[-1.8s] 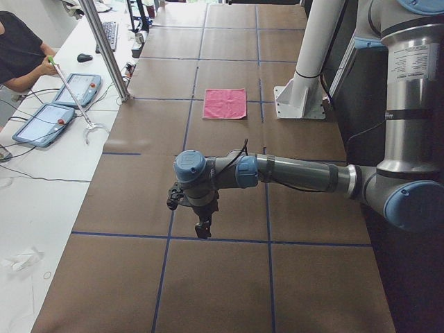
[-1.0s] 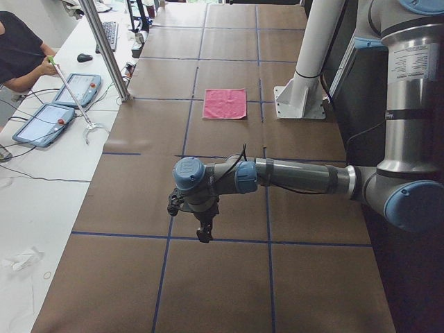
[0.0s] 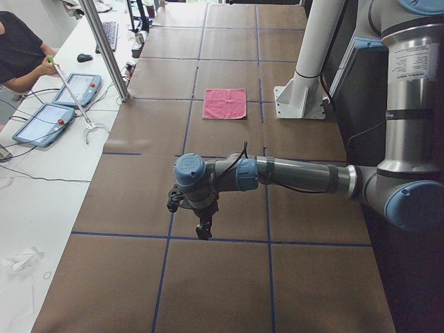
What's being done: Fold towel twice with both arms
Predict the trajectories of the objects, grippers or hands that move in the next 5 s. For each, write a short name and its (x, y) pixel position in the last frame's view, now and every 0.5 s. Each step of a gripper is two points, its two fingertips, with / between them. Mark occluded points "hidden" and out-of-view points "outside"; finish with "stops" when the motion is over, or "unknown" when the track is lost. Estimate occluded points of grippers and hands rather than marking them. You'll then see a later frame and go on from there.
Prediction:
robot's left gripper: (209, 235)/(216, 212) (209, 235)/(216, 211) (208, 233)/(215, 209) (206, 228)/(213, 205) (203, 226)/(211, 203) (202, 225)/(210, 202) (199, 208)/(204, 187) (209, 176)/(208, 156) (228, 138)/(223, 121) (240, 122)/(233, 108) (243, 120)/(237, 107)
robot's right gripper: (231, 5)/outside (231, 5)/outside (230, 5)/(229, 0) (229, 8)/(228, 3) (226, 18)/(226, 13) (225, 27)/(226, 23) (224, 41)/(227, 37) (231, 60)/(233, 55) (240, 75)/(244, 69) (241, 84)/(245, 77) (241, 90)/(245, 84)

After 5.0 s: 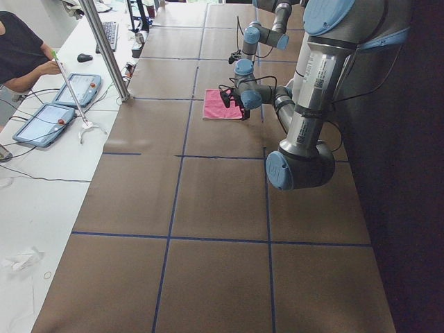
robot's left gripper: (243, 120)/(237, 107) (243, 120)/(237, 107) (243, 120)/(237, 108) (246, 118)/(240, 106) (246, 120)/(241, 110) (244, 118)/(241, 112) (244, 119)/(241, 114) (244, 117)/(242, 113) (246, 118)/(244, 113) (246, 116)/(246, 116) (246, 111)/(246, 111)

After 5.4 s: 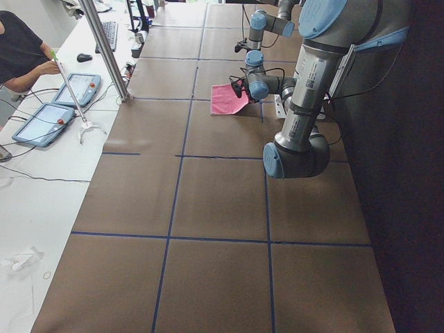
robot's left gripper: (250, 104)/(250, 104) (250, 101)/(249, 101) (237, 104)/(237, 104) (225, 106)/(225, 106) (220, 108)/(220, 108) (218, 112)/(217, 110) (219, 112)/(215, 104) (224, 110)/(219, 102) (229, 113)/(221, 104) (233, 114)/(225, 106) (233, 114)/(228, 110)
robot's right gripper: (249, 79)/(249, 79) (246, 76)/(246, 76) (231, 78)/(231, 78) (222, 78)/(222, 78) (219, 80)/(219, 80) (218, 81)/(218, 81) (216, 82)/(221, 78) (218, 74)/(224, 69) (216, 69)/(223, 64) stops

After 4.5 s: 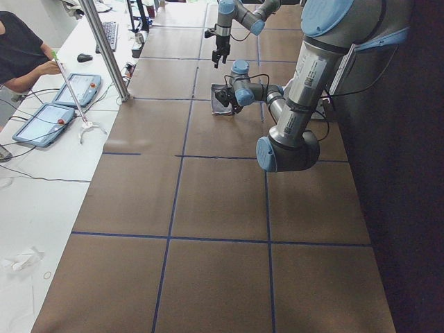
robot's left gripper: (234, 114)/(226, 106) (233, 114)/(228, 110) (231, 112)/(231, 112) (227, 112)/(227, 112) (220, 103)/(220, 103) (229, 92)/(229, 92) (230, 86)/(230, 86) (230, 85)/(230, 84) (235, 86)/(231, 76) (232, 86)/(227, 71) (218, 110)/(217, 97)
robot's right gripper: (216, 68)/(223, 64) (216, 68)/(224, 64) (216, 69)/(224, 64) (216, 68)/(224, 64) (217, 63)/(225, 59) (217, 60)/(225, 55) (217, 59)/(225, 55) (217, 59)/(225, 55) (216, 59)/(225, 55) (213, 55)/(221, 51) (211, 44)/(217, 39)

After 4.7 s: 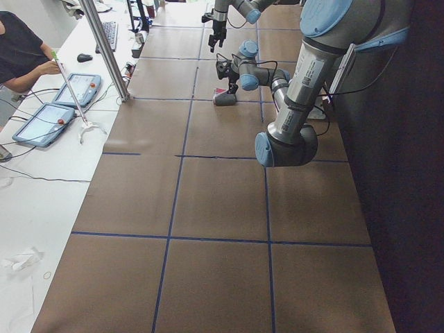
robot's left gripper: (227, 94)/(224, 80) (212, 121)/(212, 107) (200, 154)/(205, 139) (196, 189)/(205, 171) (198, 218)/(209, 197) (206, 229)/(214, 205) (214, 233)/(219, 209) stops
robot's right gripper: (212, 52)/(220, 47) (212, 38)/(216, 32) (216, 25)/(218, 19) (221, 14)/(222, 8) (225, 7)/(224, 2) (230, 5)/(229, 0) stops

